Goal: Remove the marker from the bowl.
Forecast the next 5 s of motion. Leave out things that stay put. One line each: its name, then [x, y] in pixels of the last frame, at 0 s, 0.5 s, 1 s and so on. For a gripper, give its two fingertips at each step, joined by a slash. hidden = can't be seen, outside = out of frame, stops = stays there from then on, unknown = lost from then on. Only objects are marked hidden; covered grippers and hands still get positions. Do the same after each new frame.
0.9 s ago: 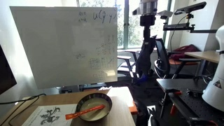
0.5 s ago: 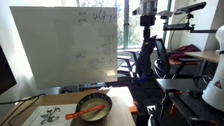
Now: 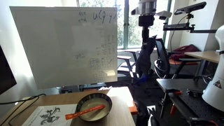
long orange marker-like stick: [85, 112] [85, 112] [85, 112] [85, 112] [85, 112] [85, 112] [85, 110] [84, 103] [96, 107] [112, 120] [113, 125]
gripper: [143, 45]/[144, 49] [117, 52]/[120, 59] [98, 70]/[103, 78] [89, 87]/[96, 96] [88, 99]/[95, 108] [87, 108]/[93, 116] [88, 109]/[89, 112] [87, 104]/[87, 105] [98, 104]/[98, 104] [114, 120]/[115, 121] outside

